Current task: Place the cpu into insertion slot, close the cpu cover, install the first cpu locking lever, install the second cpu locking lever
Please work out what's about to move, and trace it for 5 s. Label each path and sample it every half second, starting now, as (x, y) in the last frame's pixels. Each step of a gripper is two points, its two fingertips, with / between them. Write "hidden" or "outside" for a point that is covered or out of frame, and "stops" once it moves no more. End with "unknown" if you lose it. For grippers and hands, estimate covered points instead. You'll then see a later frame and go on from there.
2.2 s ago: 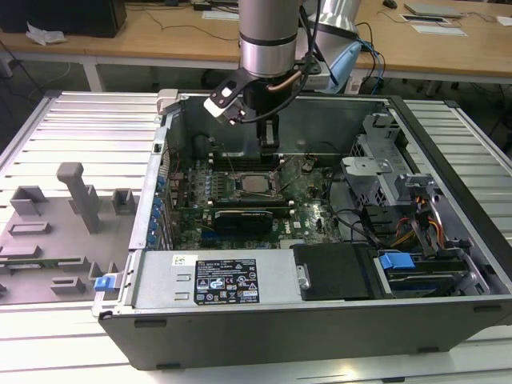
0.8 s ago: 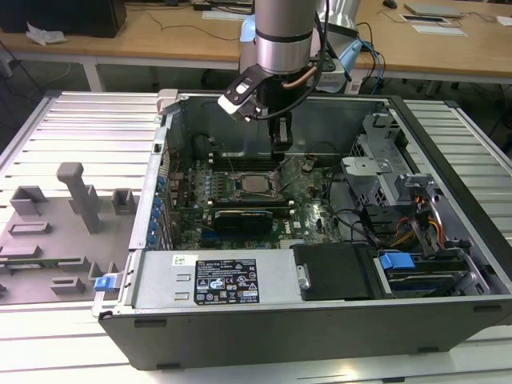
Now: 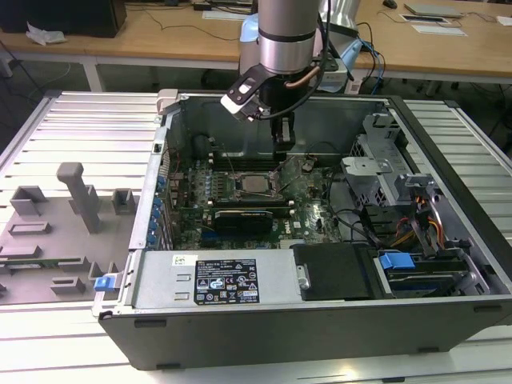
metal CPU socket cover: (287, 174) (287, 174) (287, 174) (287, 174) (287, 174) (287, 174) (287, 174) (287, 174) (284, 175) (277, 177) (269, 179)
gripper: (280, 160)/(280, 160) (284, 160)/(284, 160) (287, 160)/(287, 160) (292, 160)/(292, 160) (299, 160)/(299, 160) (308, 162)/(308, 161) (308, 165)/(308, 165) (308, 168)/(308, 167) (306, 168)/(306, 168) (293, 168)/(293, 168) (285, 167)/(285, 167)

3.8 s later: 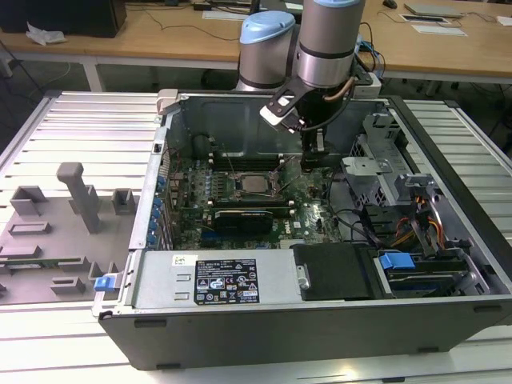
metal CPU socket cover: (287, 174) (280, 176) (272, 178) (264, 181) (257, 183) stops
gripper: (308, 168)/(307, 167) (298, 168)/(298, 168) (289, 168)/(288, 167) (281, 166)/(281, 166) (281, 166)/(281, 166) (283, 168)/(283, 168) (288, 169)/(288, 169) (293, 169)/(293, 169) (291, 169)/(291, 169) (282, 170)/(281, 169) (272, 171)/(272, 170)

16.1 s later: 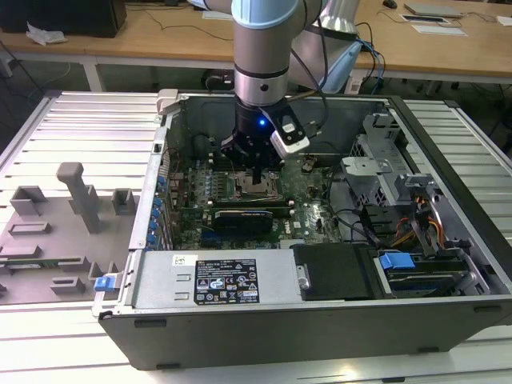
gripper: (256, 182)/(256, 182) (249, 183)/(248, 183) (245, 184)/(245, 184) (243, 186)/(243, 186) (243, 188)/(242, 188) (243, 188)/(242, 188) (243, 188)/(243, 188) (243, 184)/(243, 184) (248, 184)/(248, 184) (255, 184)/(255, 184) (258, 184)/(257, 184)

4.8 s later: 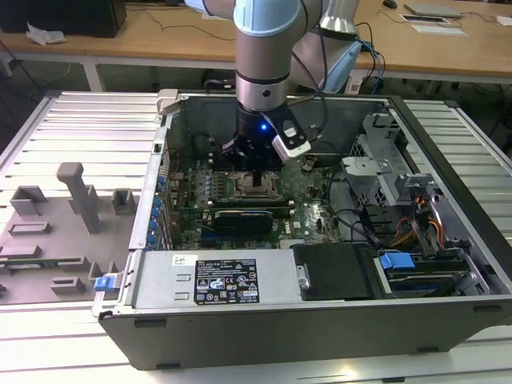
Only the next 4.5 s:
gripper: (257, 184)/(257, 184) (258, 181)/(258, 181) (259, 174)/(258, 174) (259, 172)/(259, 172) (259, 172)/(259, 172) (259, 172)/(259, 172) (259, 170)/(259, 170) (260, 167)/(259, 167) (258, 167)/(258, 167) (253, 167)/(253, 167)

